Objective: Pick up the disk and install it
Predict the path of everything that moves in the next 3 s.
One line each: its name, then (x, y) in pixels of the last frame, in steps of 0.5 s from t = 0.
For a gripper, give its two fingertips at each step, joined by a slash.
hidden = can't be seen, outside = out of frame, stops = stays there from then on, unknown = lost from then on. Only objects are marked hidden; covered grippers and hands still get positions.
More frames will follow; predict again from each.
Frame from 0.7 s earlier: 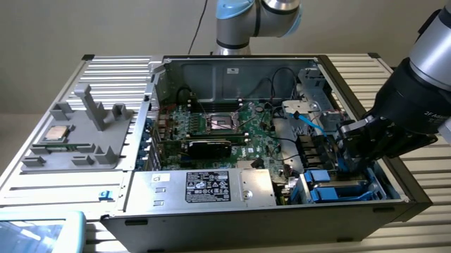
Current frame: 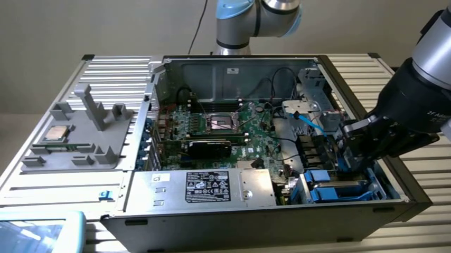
gripper: (357, 166)/(357, 166) (356, 168)/(356, 168) (355, 169)/(355, 169) (354, 169)/(355, 169) (354, 169)/(355, 169) (360, 160)/(360, 160) (362, 151)/(362, 151)

